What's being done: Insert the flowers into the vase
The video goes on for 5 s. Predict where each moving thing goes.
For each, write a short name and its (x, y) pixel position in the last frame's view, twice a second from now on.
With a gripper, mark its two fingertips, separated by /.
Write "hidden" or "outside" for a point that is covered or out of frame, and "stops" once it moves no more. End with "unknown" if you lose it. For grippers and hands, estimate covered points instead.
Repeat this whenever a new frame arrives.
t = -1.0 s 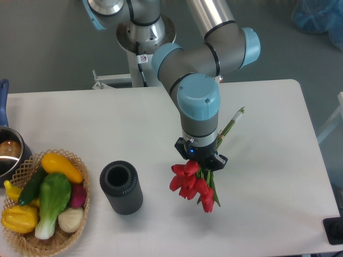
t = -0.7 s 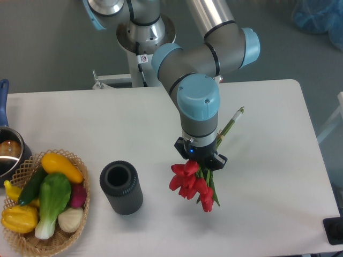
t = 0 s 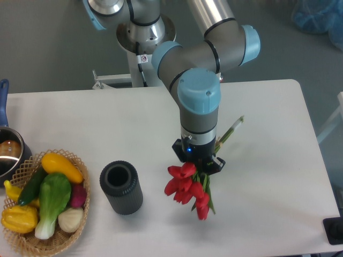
red tulip bouquet: (201, 173) (171, 196) (151, 205) (127, 199) (99, 174) (92, 162) (92, 163) (92, 167) (92, 172) (93, 176) (95, 178)
gripper: (199, 172)/(199, 172) (175, 192)/(175, 192) (153, 199)/(153, 199) (144, 198)/(144, 198) (103, 171)/(101, 170) (97, 160)/(94, 157) (99, 161)/(96, 158) (98, 168)/(95, 165) (99, 173)/(96, 170) (98, 175)/(95, 171) (103, 180)/(95, 171)

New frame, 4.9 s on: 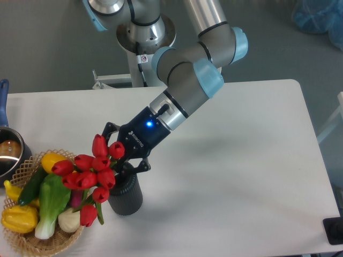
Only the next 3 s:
red tulip bouquet: (94, 177) (99, 180) (108, 177) (112, 175) stops
gripper: (100, 177)/(95, 171) (107, 185)/(95, 171) (132, 192)/(107, 165) (151, 190)/(126, 166) (174, 185)/(146, 165) (202, 181)/(172, 163) (232, 178)/(202, 164)

